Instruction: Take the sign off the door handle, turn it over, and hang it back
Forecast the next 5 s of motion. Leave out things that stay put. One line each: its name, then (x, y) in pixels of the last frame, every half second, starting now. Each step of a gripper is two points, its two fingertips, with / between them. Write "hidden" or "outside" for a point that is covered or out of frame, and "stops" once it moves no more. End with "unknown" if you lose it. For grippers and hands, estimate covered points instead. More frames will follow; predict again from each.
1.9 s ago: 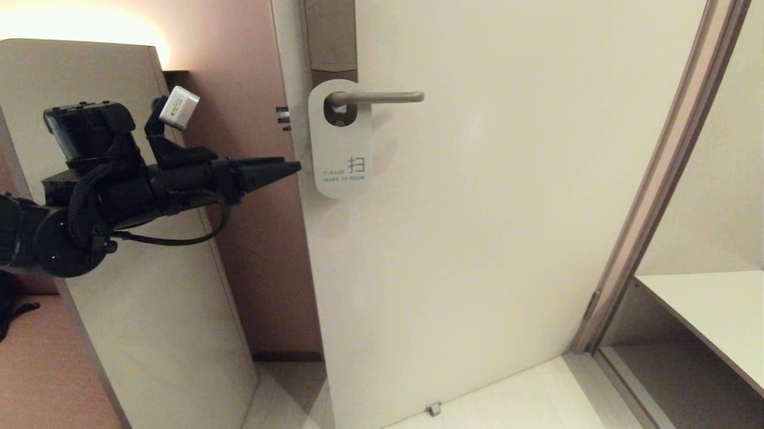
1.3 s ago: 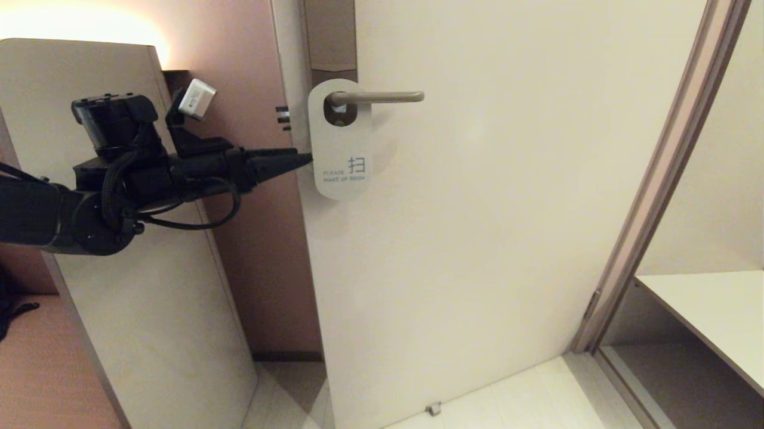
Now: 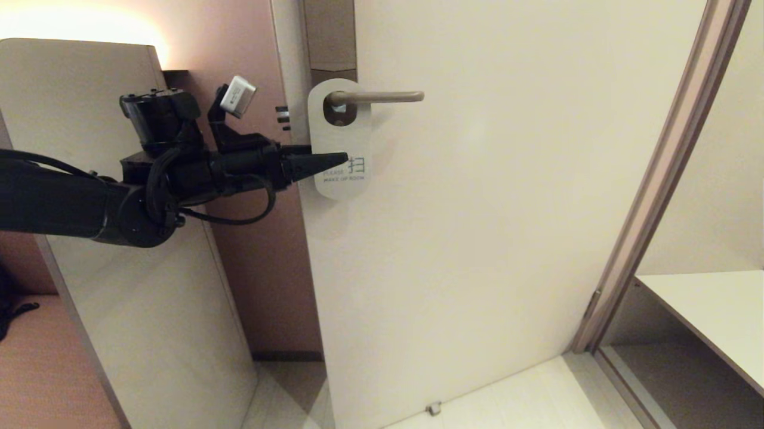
robot's left gripper: (328, 151)/(345, 161) (341, 153)/(359, 164) (346, 149)/(363, 159) (349, 148)/(366, 159) (348, 149)/(363, 159) (353, 150)/(354, 151) (352, 144)/(352, 144) (356, 137)/(356, 137) (367, 150)/(367, 150) (365, 149)/(366, 149) (366, 144)/(367, 144)

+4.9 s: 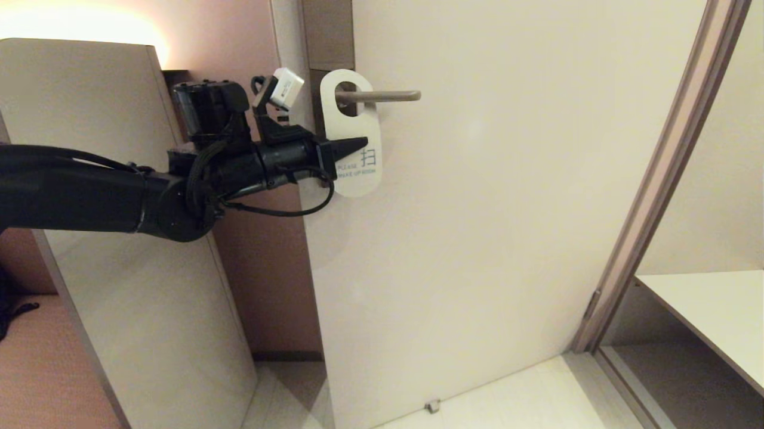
white door hanger sign: (351, 133) (350, 128) (357, 131) (360, 134) (366, 134) (376, 131) (383, 130) (391, 129) (400, 129) (409, 131) (423, 133)
robot's left gripper: (366, 144)/(367, 144) (361, 140)/(362, 140) (366, 142)/(367, 142) (363, 146)/(365, 146) (371, 142)/(373, 142) (380, 141)/(381, 141) (386, 138)/(387, 138) (397, 142)/(398, 142) (408, 140)/(409, 141) (418, 144)/(419, 144) (422, 143)/(423, 144)

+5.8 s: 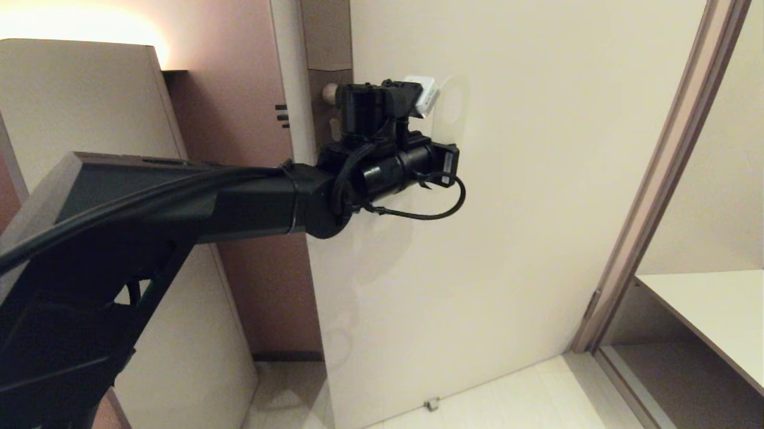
white door hanger sign: (445, 136) (502, 156) (538, 175) (553, 169) (545, 191) (544, 200) (547, 199) (551, 200) (554, 213) (548, 223) (545, 224)
robot's left gripper: (454, 149)/(455, 150) (510, 173)/(512, 174) (538, 211)/(540, 212) (559, 197)/(561, 198) (549, 229)/(552, 231) (543, 239)/(545, 241) (544, 236)/(547, 238) (554, 236)/(557, 237) (561, 248)/(564, 250) (553, 255)/(556, 257) (546, 249)/(548, 251)
robot's right gripper: outside outside outside outside outside outside outside outside (745, 369)/outside (709, 336)/(760, 299) (674, 358)/(699, 296)

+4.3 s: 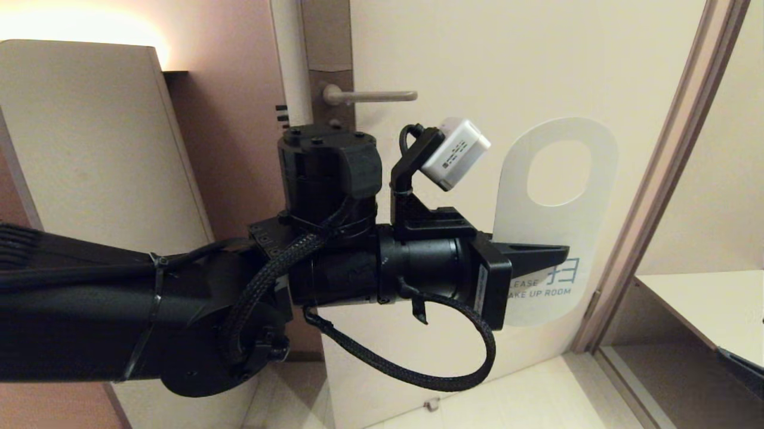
white door hanger sign: (553, 222) (540, 226) (553, 220) (575, 222) (597, 223) (611, 225) (607, 228) (604, 230) (602, 231) (606, 232) (600, 239)
robot's left gripper: (557, 254)/(559, 256) (544, 255)/(546, 257) (557, 249)/(559, 251) (583, 254)/(585, 256) (612, 253)/(614, 254) (624, 258)/(627, 260) (631, 263)/(633, 264) (616, 262)/(618, 263) (614, 264)/(616, 265) (622, 264)/(624, 266) (616, 272)/(618, 274)
robot's right gripper: (724, 349)/outside (683, 351)/(717, 297) (652, 364)/(668, 296) (610, 338)/(622, 268) (596, 339)/(598, 260) (597, 340)/(596, 256) (596, 344)/(595, 259) (592, 348)/(589, 261) (589, 351)/(587, 264) (589, 359)/(588, 271) (587, 359)/(586, 272)

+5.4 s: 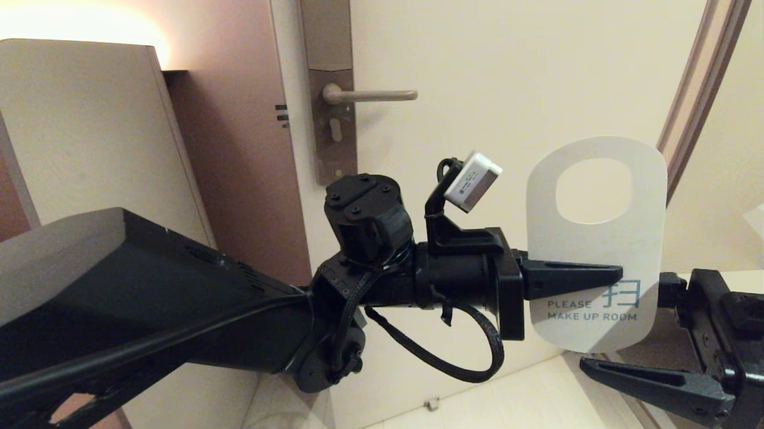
white door hanger sign: (594, 244) (598, 242) (602, 242) (604, 243) (603, 245) (602, 249) (597, 259) (597, 265) (595, 264) (596, 256) (600, 245)
robot's left gripper: (610, 274)/(612, 276) (609, 272)/(611, 274) (610, 271)/(612, 273) (598, 265)/(624, 289) (554, 251)/(598, 295) (473, 228)/(507, 266) (416, 210)/(442, 244) (394, 204)/(402, 217) (298, 202)/(299, 202) (167, 230)/(168, 230) (70, 295)/(72, 295)
robot's right gripper: (582, 358)/(582, 278) (580, 317)/(580, 304) (582, 310)/(582, 308) (583, 313)/(583, 311) (584, 315)/(584, 313) (583, 317)/(582, 315) (581, 327)/(581, 325) (582, 332)/(582, 330) (581, 331)/(581, 329) (584, 319)/(584, 317) (589, 304)/(590, 302)

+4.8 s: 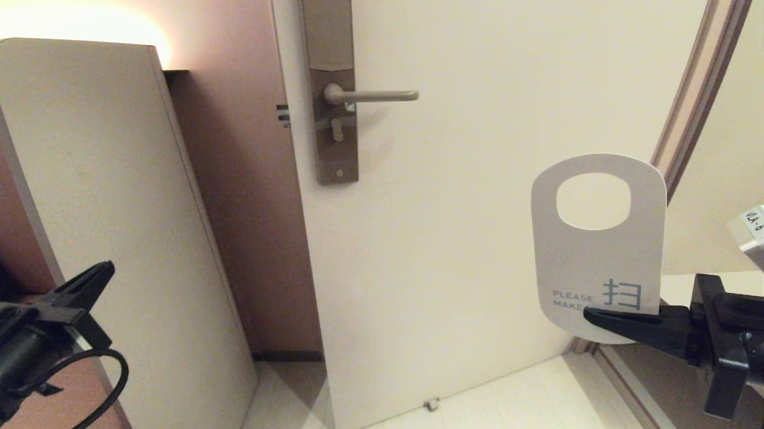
white door hanger sign: (598, 249) (603, 238) (602, 224) (596, 213) (599, 203) (601, 193) (605, 185) (607, 183) stops
robot's left gripper: (104, 271)/(106, 271) (34, 323)/(36, 323) (2, 418)/(4, 418) outside outside outside outside outside outside stops
robot's right gripper: (587, 308)/(588, 307) (591, 297)/(592, 295) (591, 282)/(592, 281) (582, 265)/(583, 264) (584, 261)/(584, 259) (588, 250)/(588, 248) (590, 244)/(590, 243) stops

